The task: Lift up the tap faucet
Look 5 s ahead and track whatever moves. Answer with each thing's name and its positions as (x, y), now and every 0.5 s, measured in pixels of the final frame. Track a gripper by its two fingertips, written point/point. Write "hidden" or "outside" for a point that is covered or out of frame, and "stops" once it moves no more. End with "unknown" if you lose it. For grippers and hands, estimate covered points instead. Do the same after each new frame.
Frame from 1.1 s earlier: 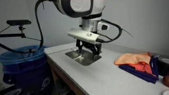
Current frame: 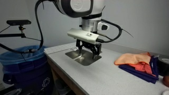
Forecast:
gripper: (93, 59)/(81, 54) (92, 58)/(80, 53) (94, 52)/(83, 50) (97, 48)/(87, 47) (99, 45)/(89, 44) (100, 43)/(91, 43) (101, 42)/(93, 42) (101, 42)/(93, 42) (96, 44)/(89, 44) (96, 42)/(89, 43) (96, 41)/(89, 42)

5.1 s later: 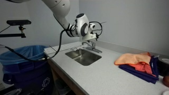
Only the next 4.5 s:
gripper: (96, 40)/(89, 42) (102, 36)/(94, 38) (104, 33)/(97, 36) (101, 32)/(94, 34) (96, 32)/(88, 33) (91, 37)/(83, 37) (88, 39)/(79, 39) (87, 38)/(78, 39) stops

